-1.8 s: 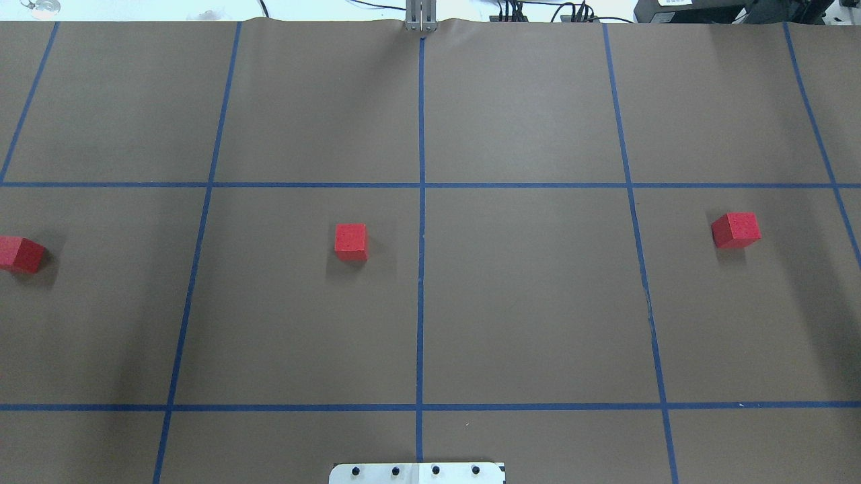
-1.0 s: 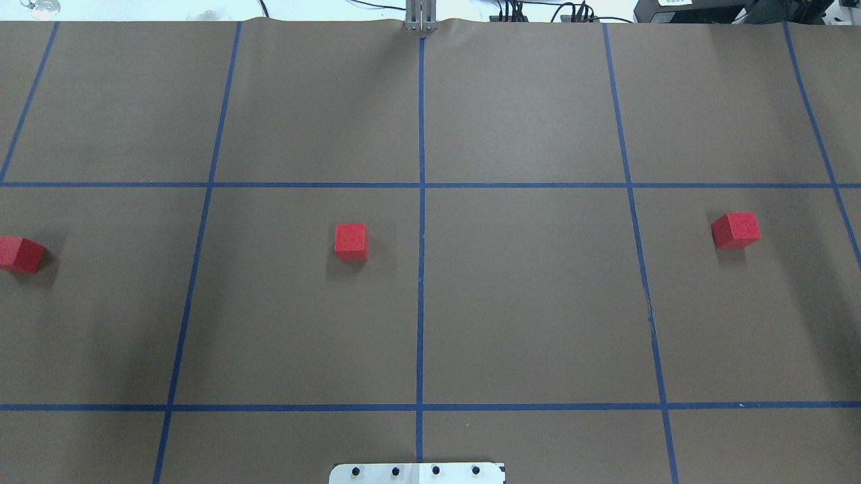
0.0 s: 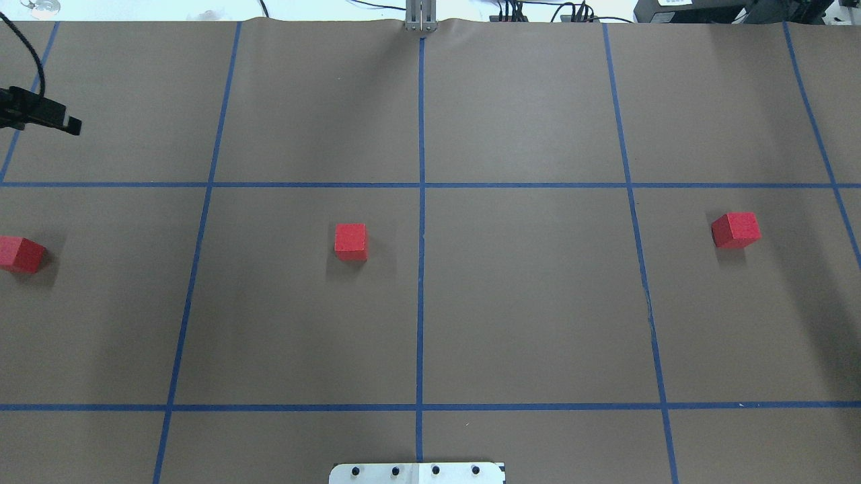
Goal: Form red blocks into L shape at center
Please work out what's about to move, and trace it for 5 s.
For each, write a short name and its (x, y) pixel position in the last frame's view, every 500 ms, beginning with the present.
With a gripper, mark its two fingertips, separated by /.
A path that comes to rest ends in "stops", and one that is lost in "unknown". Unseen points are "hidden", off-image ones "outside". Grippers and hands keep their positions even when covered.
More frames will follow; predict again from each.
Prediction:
red cube: (351, 242) (351, 242) (351, 242) (351, 242) (351, 242) (351, 242) hidden hidden hidden hidden (418, 216)
robot's left gripper: (34, 125)/(85, 130) (171, 164)/(222, 160) (256, 199)/(311, 195) (300, 215)/(354, 213) (320, 219)/(371, 217) (324, 230)/(374, 229) (332, 245)/(379, 244) (347, 240)/(375, 239) (389, 220)/(418, 217) (408, 212)/(436, 210) (405, 213)/(432, 211)

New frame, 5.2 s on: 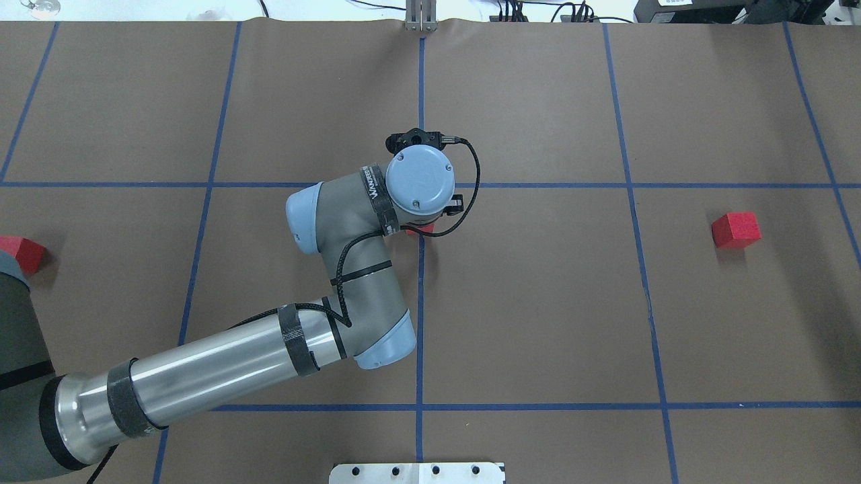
red cube: (736, 230) (736, 230) (736, 230) (736, 230) (736, 230) (736, 230) (736, 230) (706, 218) (671, 203) (609, 207) (498, 248)
robot's left gripper: (403, 213)/(433, 211) (397, 206)/(441, 203) (381, 167)/(433, 160) (316, 133)/(370, 120) (296, 136)/(350, 122) (292, 141)/(346, 127) (292, 143)/(346, 129) (289, 144)/(343, 131) (257, 152)/(312, 143) (164, 146)/(221, 147) (79, 127)/(139, 135)
robot's right gripper: outside outside outside (773, 208)/(819, 207) (727, 216)/(773, 214) (722, 222)/(768, 220) (719, 227)/(765, 226) (718, 231)/(755, 229) (696, 214)/(721, 211) (596, 204)/(623, 198) (478, 261)/(506, 251)

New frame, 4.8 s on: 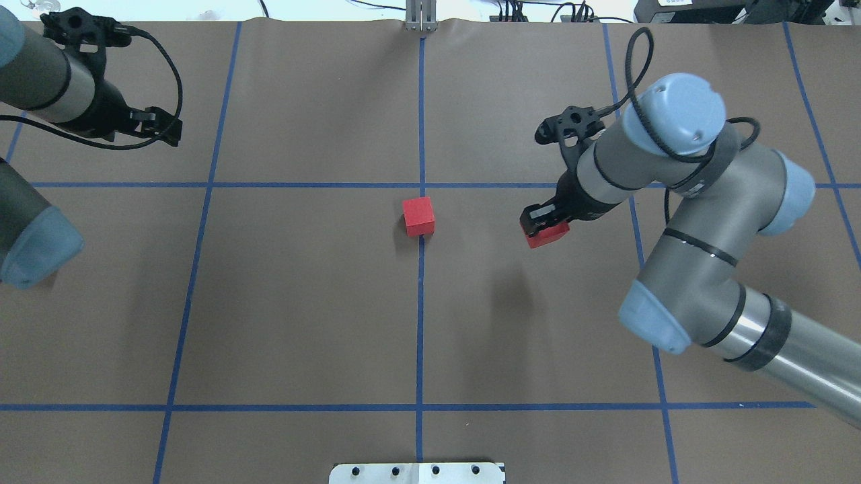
red cube: (545, 230) (445, 267) (428, 263) (423, 252) (425, 242) (423, 235) (420, 232) stops
robot's left gripper: (116, 135)/(175, 140) (65, 126)/(125, 134) (53, 126)/(113, 134) (52, 126)/(112, 134) (52, 127)/(112, 135) (52, 127)/(111, 135) (51, 126)/(111, 135) (51, 126)/(111, 135) (51, 126)/(111, 134) (51, 126)/(111, 134) (37, 128)/(97, 136)
robot's right gripper: (530, 232)/(557, 223) (430, 276)/(460, 268) (393, 266)/(423, 263) (403, 258)/(432, 256) (411, 245)/(440, 244) (409, 239)/(438, 238) (406, 237)/(434, 236) (404, 235)/(432, 234) (407, 230)/(435, 230) (401, 229)/(440, 228) (398, 217)/(447, 217)

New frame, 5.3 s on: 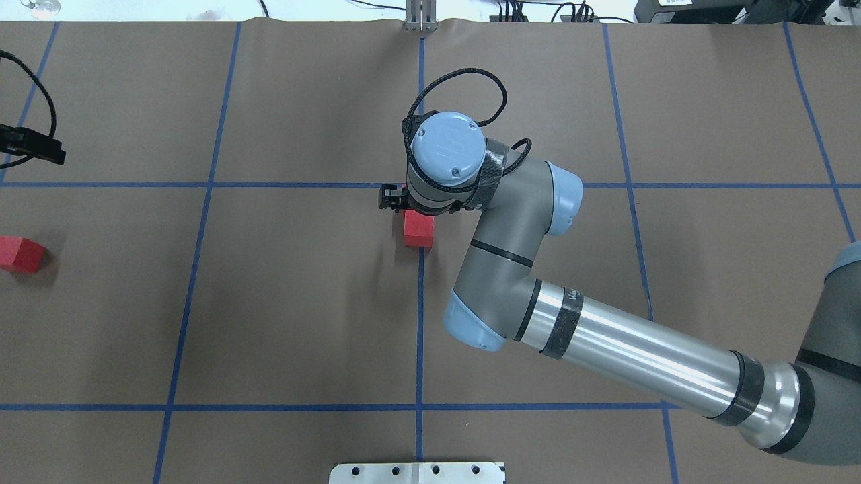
red cube: (19, 254) (19, 254) (19, 254) (19, 254) (19, 254) (19, 254) (19, 254) (38, 233) (74, 194) (112, 158) (231, 165)
robot's left gripper: (3, 148)/(61, 158) outside/(9, 211) outside/(3, 221) outside/(12, 227) outside/(29, 238) outside/(36, 255) outside/(30, 259) (4, 251)/(33, 252) (26, 218)/(54, 217) (98, 159)/(127, 148) (225, 173)/(249, 153)
robot's right gripper: (399, 210)/(449, 210) (407, 195)/(457, 198) (422, 188)/(473, 191) (427, 178)/(478, 182) (432, 171)/(484, 177) (436, 170)/(488, 176) (438, 170)/(489, 175) (443, 172)/(494, 177) (448, 173)/(499, 178) (490, 170)/(541, 171) (585, 170)/(636, 164)

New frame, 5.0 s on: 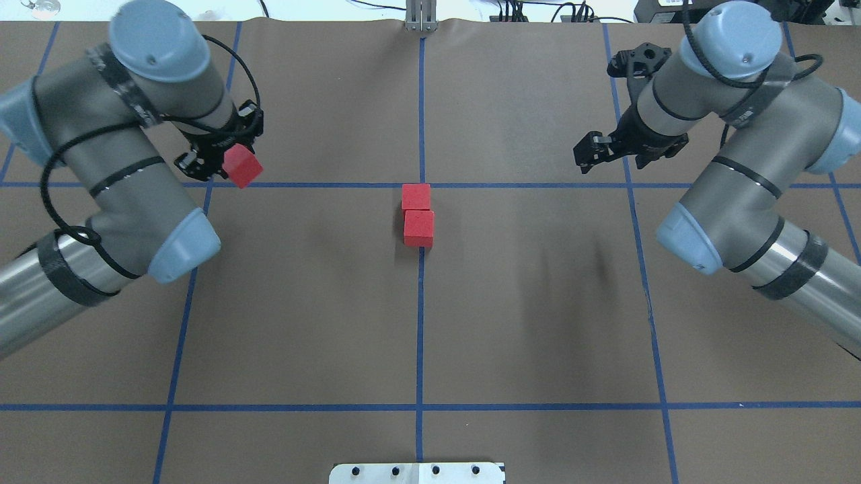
red cube: (241, 165) (310, 200) hidden hidden hidden hidden hidden hidden hidden hidden hidden
robot's left gripper: (233, 178)/(256, 157) (302, 212)/(315, 188) (355, 201)/(361, 177) (368, 196)/(371, 171) (373, 200)/(376, 175) (378, 208)/(382, 183) (382, 209)/(385, 184) stops
robot's right gripper: (594, 171)/(645, 165) (673, 177)/(722, 164) (686, 185)/(733, 173) stops

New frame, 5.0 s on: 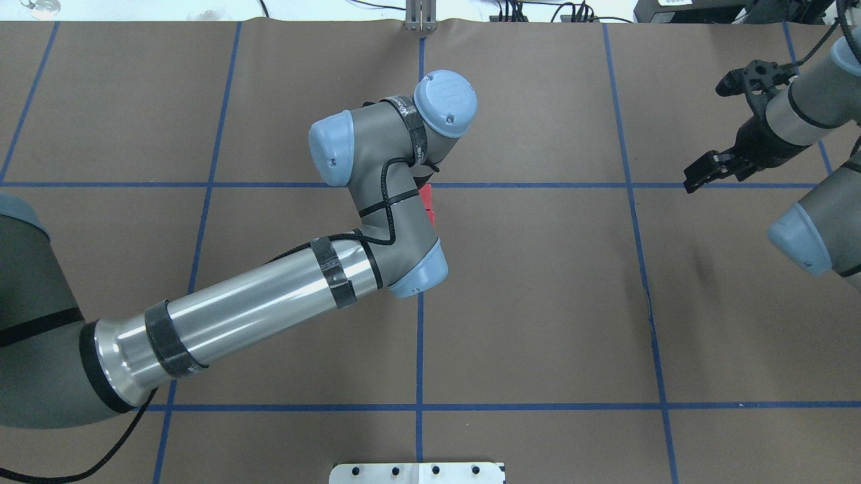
robot's left gripper: (384, 213)/(389, 188) (385, 212)/(390, 187) (387, 212)/(392, 187) (387, 212)/(392, 186) (386, 215)/(393, 183) (383, 217)/(393, 175) (364, 186)/(379, 144) (264, 182)/(302, 147) (112, 170)/(173, 154) outside/(17, 132) outside
robot's right gripper: (688, 188)/(735, 176) (688, 188)/(735, 176) (688, 188)/(735, 176) (688, 188)/(735, 176) (688, 188)/(735, 176) (686, 186)/(733, 174) (694, 170)/(742, 159) (713, 157)/(763, 147) (789, 148)/(842, 141) outside outside

